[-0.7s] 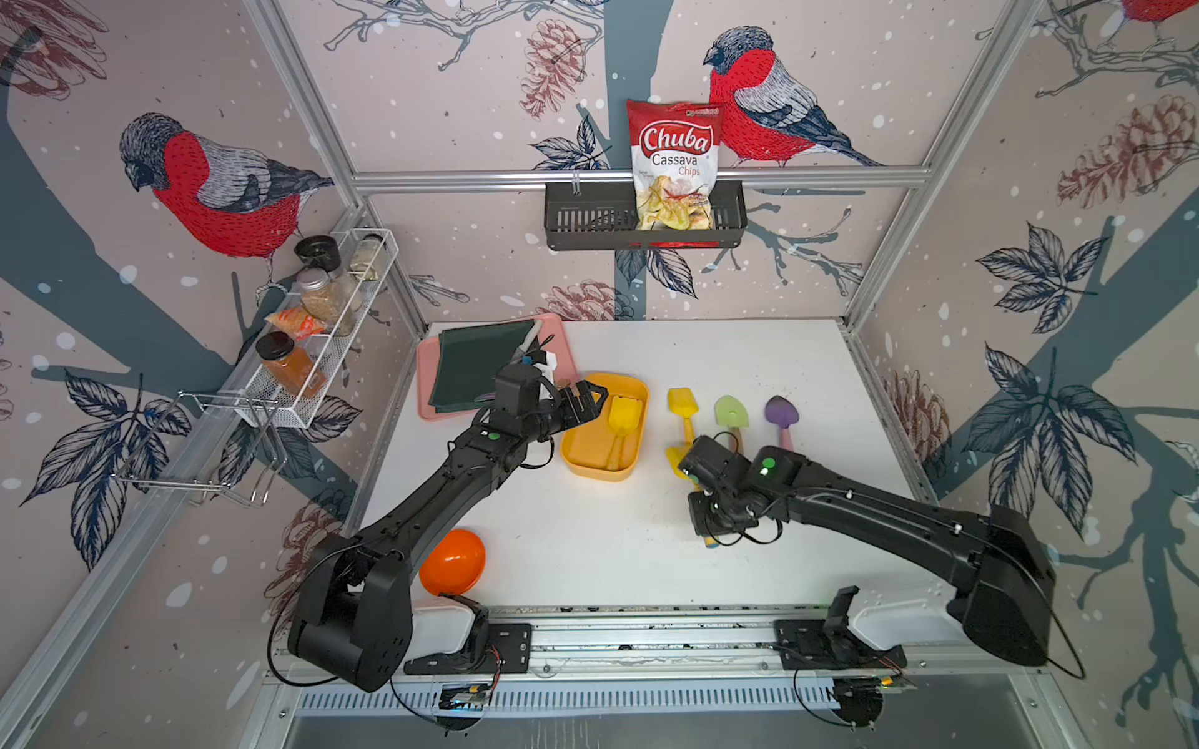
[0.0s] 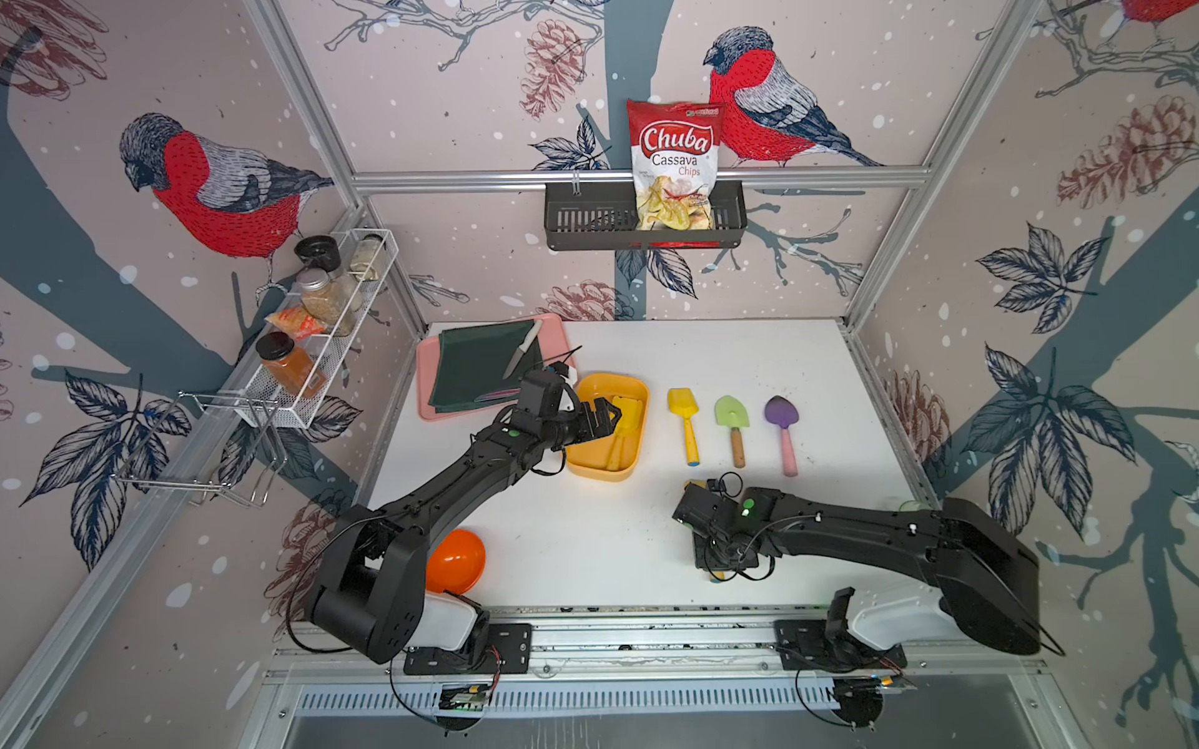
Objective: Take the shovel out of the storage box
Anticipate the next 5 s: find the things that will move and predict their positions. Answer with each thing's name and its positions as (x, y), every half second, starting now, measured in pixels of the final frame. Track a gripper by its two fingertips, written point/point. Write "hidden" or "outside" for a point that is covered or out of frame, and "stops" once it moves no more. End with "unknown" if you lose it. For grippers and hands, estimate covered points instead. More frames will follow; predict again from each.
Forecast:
yellow scoop shovel: (620, 433) (620, 433) (620, 433) (619, 432) (616, 430) (613, 416) (611, 382) (610, 363) (608, 363) (606, 365) (643, 379)
robot's left gripper: (583, 424)/(620, 413) (587, 423)/(624, 414) (596, 427)/(632, 422) (601, 442)/(627, 445) (601, 441)/(620, 445) (614, 440)/(620, 441) (616, 390)/(622, 389) (619, 364)/(622, 363) (617, 365)/(618, 363) (617, 366)/(619, 365) (608, 374)/(622, 364)
robot's right gripper: (706, 557)/(719, 557) (703, 561)/(721, 561) (696, 546)/(727, 546) (720, 517)/(751, 522) (721, 515)/(752, 519) (717, 509)/(747, 513) (689, 448)/(714, 454) (639, 398)/(648, 399) (615, 390)/(620, 390) (607, 394)/(608, 394) (625, 394)/(630, 395)

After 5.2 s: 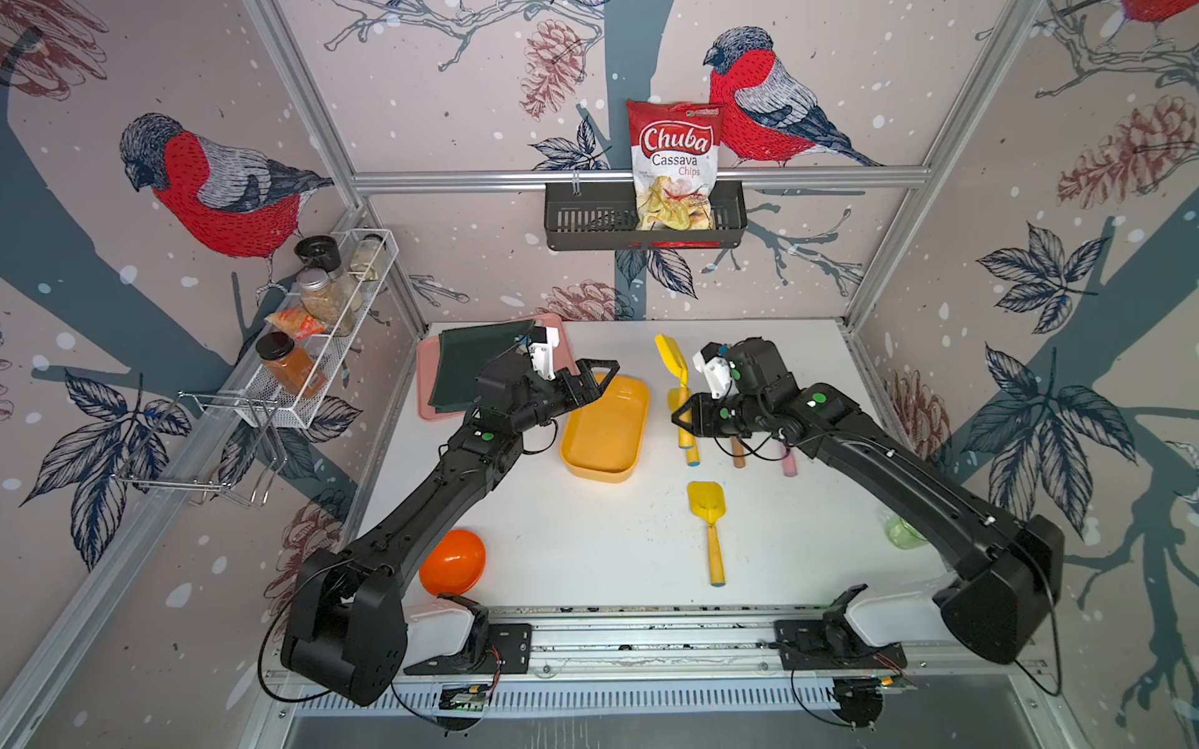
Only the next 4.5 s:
yellow scoop shovel: (676, 389) (746, 498) (753, 523) (753, 533) stops
robot's left gripper: (591, 378)/(617, 365) (583, 400)/(618, 390) (585, 406)/(620, 396) (586, 409)/(621, 400) (586, 411)/(620, 402) (586, 411)/(620, 402) (522, 374)/(565, 368) (456, 428)/(503, 419) stops
robot's right gripper: (673, 419)/(683, 419) (750, 523)/(763, 523) (758, 554)/(771, 555) (755, 558)/(767, 558) (751, 564)/(766, 564) (746, 565)/(770, 566) (738, 415)/(785, 427) (793, 409)/(839, 420) stops

